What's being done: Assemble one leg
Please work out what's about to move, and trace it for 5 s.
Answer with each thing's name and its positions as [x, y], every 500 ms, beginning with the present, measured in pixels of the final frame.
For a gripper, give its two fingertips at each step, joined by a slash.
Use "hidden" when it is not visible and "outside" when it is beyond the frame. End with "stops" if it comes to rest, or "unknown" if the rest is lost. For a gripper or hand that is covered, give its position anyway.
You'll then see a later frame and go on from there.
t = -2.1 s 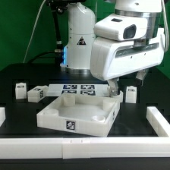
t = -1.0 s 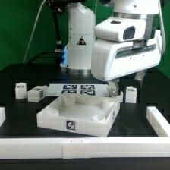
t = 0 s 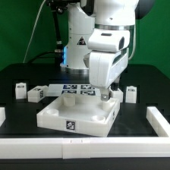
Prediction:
white square tabletop: [80, 113] [80, 113] [80, 113] [81, 113] [87, 116] [97, 119] [108, 121] [114, 122] [118, 123] stops
gripper: [106, 99]/[114, 90] [96, 102]/[100, 93] [94, 106]/[97, 99] [95, 103]/[96, 102] [95, 103]/[96, 102] [104, 106]/[104, 105] [110, 108]/[110, 107] [118, 109]/[117, 108] [119, 111]/[118, 108] [121, 115]/[117, 105] [120, 111]/[117, 102]

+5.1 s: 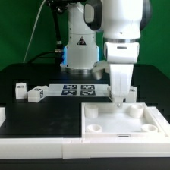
white table leg with tags: [131, 94] [131, 94] [131, 94] [131, 94] [131, 94] [131, 94] [131, 94] [131, 94] [131, 94] [132, 93] [133, 91]
gripper: [119, 106]/[118, 97] [118, 100]/[121, 92] [114, 96]/[132, 91] [121, 93]/[145, 92] [121, 93]/[144, 92] [120, 88]/[143, 89] [121, 83]/[143, 84] [125, 87]/[147, 88] [126, 91]/[148, 92] [124, 91]/[145, 92] [129, 92]/[139, 92]

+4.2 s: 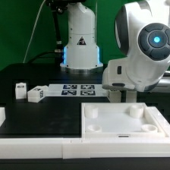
white table leg with tags: [131, 94] [133, 92] [134, 90] [135, 88] [137, 86] [139, 84] [142, 84] [146, 76] [146, 80] [146, 86] [149, 96]
gripper: [125, 91]/[147, 92] [127, 91]/[141, 92] [129, 92]/[139, 92] [131, 82]/[141, 82] [134, 76]/[144, 76] [131, 82]/[142, 81] [137, 79]/[148, 78] [139, 71]/[151, 70] [139, 76]/[152, 74] [138, 84]/[151, 82] [141, 88]/[155, 86]

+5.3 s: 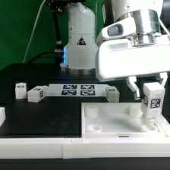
white table leg with tags: [152, 103] [152, 107] [151, 111] stops
gripper: [143, 97]/[157, 95] [142, 101]/[155, 99] [142, 109]/[155, 107] [137, 109]/[159, 107] [133, 110]/[163, 106] [135, 105]/[166, 100] [135, 106]/[165, 100] [138, 104]/[168, 98] [137, 108]/[164, 102] [143, 106]/[157, 103] [144, 104]/[159, 105]

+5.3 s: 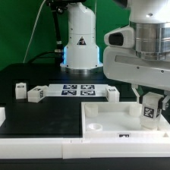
gripper: [146, 103]/[160, 107] [147, 102]/[162, 108] [138, 106]/outside [138, 111]/[166, 104] [145, 109]/[159, 106] [144, 107]/[159, 109] [146, 106]/[158, 111] [138, 105]/outside [140, 110]/outside [140, 112]/[166, 105] [146, 110]/[159, 108]

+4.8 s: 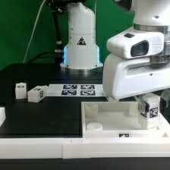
white table leg with tags: [149, 113] [150, 113] [151, 113] [151, 114] [151, 114] [151, 114] [150, 114] [151, 114] [152, 115] stops
gripper: [147, 110]/[159, 107] [143, 109]/[158, 110] [144, 107]/[156, 112] [140, 106]/[160, 114] [134, 109]/[168, 111] [137, 114]/[167, 107] [145, 112]/[158, 109] [143, 110]/[158, 112] [145, 109]/[156, 114] [135, 108]/[168, 114] [136, 115]/[166, 110]

